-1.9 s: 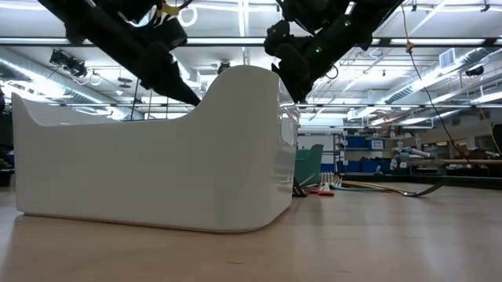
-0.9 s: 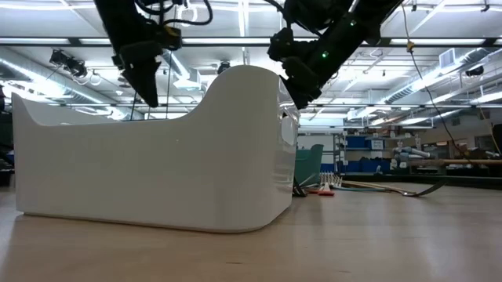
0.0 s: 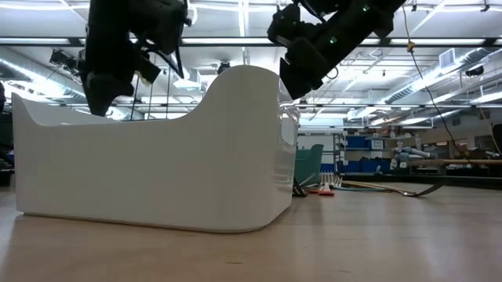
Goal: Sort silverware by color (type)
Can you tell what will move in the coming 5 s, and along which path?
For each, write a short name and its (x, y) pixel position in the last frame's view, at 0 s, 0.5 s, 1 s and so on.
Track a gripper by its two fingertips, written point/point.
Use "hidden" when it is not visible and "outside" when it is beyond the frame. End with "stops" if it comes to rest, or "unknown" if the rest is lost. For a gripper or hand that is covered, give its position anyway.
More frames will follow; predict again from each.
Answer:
robot's left gripper: (92, 116)/(94, 123) (86, 120)/(89, 128) (89, 128)/(92, 136) (90, 140)/(91, 143) (100, 137)/(101, 137) (124, 141)/(124, 142) (141, 141)/(142, 141) (146, 139)/(147, 139) (161, 138)/(162, 139) (177, 136)/(178, 137) (189, 141)/(189, 142)
robot's right gripper: (260, 110)/(262, 111) (260, 113)/(261, 115) (260, 111)/(260, 113) (258, 109)/(259, 111) (258, 109)/(258, 111) (258, 108)/(258, 109) (241, 104)/(242, 103) (238, 148)/(237, 140) (232, 156)/(231, 149) (227, 156)/(226, 149) (225, 156)/(223, 148)

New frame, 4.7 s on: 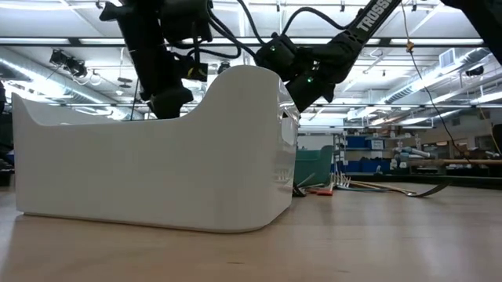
robot's left gripper: (178, 137)/(178, 137) (194, 149)/(194, 150) (206, 150)/(206, 150) (208, 158)/(209, 159) (198, 147)/(202, 152) (176, 141)/(178, 146) (172, 112)/(174, 114) (171, 116)/(171, 115) (178, 101)/(180, 97) (168, 107)/(171, 104) (171, 109)/(173, 106)
robot's right gripper: (227, 156)/(226, 149) (228, 157)/(226, 149) (226, 154)/(225, 148) (224, 151)/(223, 145) (225, 152)/(223, 145) (228, 154)/(227, 148) (246, 132)/(246, 130) (258, 127)/(256, 130) (278, 141)/(277, 143) (286, 157)/(285, 154) (294, 141)/(294, 140)

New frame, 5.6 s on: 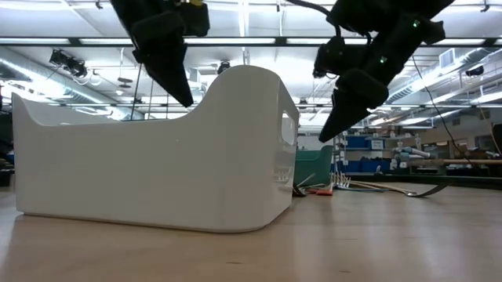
robot's left gripper: (189, 106)/(191, 104) (208, 103)/(209, 104) (236, 118)/(236, 118) (252, 144)/(252, 143) (256, 162)/(259, 161) (253, 159)/(254, 158) (255, 175)/(257, 175) (255, 170)/(257, 171) (258, 163)/(254, 166) (263, 168)/(254, 173) (256, 174)/(252, 180)
robot's right gripper: (321, 141)/(322, 139) (333, 148)/(334, 147) (330, 143)/(330, 144) (311, 141)/(314, 143) (311, 148)/(314, 148) (308, 144)/(311, 145) stops

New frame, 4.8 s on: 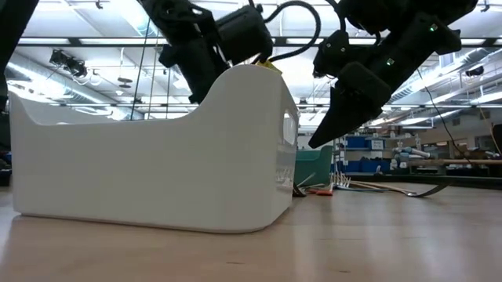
robot's left gripper: (262, 171)/(255, 178) (254, 179)/(250, 184) (254, 192)/(250, 196) (237, 194)/(236, 194) (211, 162)/(211, 162) (198, 126)/(198, 126) (191, 125)/(191, 125) (195, 133)/(195, 133) (194, 144)/(194, 145) (187, 155)/(188, 156) (196, 140)/(199, 143)
robot's right gripper: (310, 145)/(312, 146) (307, 142)/(309, 143) (308, 143)/(310, 144) (308, 143)/(310, 144) (308, 142)/(310, 143) (300, 134)/(303, 136) (301, 133)/(304, 135) (301, 131)/(303, 133) (300, 131)/(303, 133) (300, 130)/(302, 132) (302, 133)/(304, 134)

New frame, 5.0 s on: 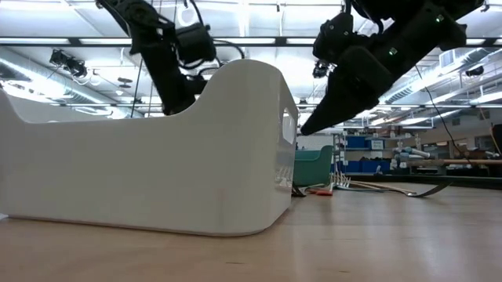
gold fork: (372, 185) (372, 185) (372, 185) (372, 185) (372, 185) (372, 185) (372, 185) (375, 185) (374, 170) (365, 146) (344, 131)
robot's left gripper: (196, 140)/(199, 143) (211, 135)/(212, 137) (203, 138)/(204, 140) (194, 142)/(194, 144) (195, 141)/(195, 143) (211, 141)/(209, 142) (220, 134)/(219, 135) (218, 135)/(217, 137) (224, 129)/(224, 132) (219, 123)/(217, 126) (227, 109)/(222, 114)
robot's right gripper: (302, 133)/(304, 134) (328, 160)/(324, 159) (363, 174)/(364, 173) (376, 167)/(379, 164) (368, 167)/(374, 164) (364, 180)/(372, 177) (369, 190)/(377, 187) (374, 190)/(374, 189) (375, 170)/(376, 170) (365, 146)/(366, 146) (349, 129)/(350, 129)

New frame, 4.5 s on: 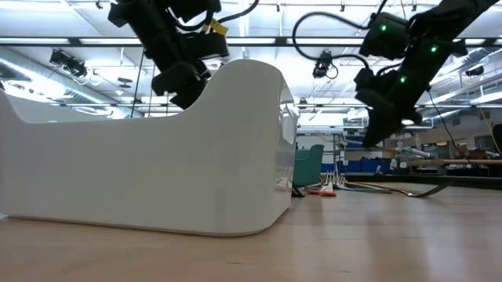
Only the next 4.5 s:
gold fork: (365, 146) (344, 131) (323, 116) (302, 101) (256, 86) (209, 70) (207, 77) (207, 80) (197, 76) (199, 97)
robot's left gripper: (219, 123)/(217, 126) (227, 109)/(222, 114) (197, 93)/(190, 95) (169, 97)/(158, 99) (136, 93)/(124, 91) (101, 109)/(87, 101) (99, 102)/(85, 92) (104, 92)/(89, 80) (103, 93)/(88, 82) (99, 99)/(84, 89)
robot's right gripper: (365, 146)/(366, 146) (349, 129)/(350, 129) (319, 117)/(320, 118) (291, 100)/(292, 101) (253, 78)/(254, 79) (202, 61)/(204, 63) (197, 80)/(200, 83) (201, 83)/(203, 87) (175, 79)/(178, 83) (189, 102)/(192, 106)

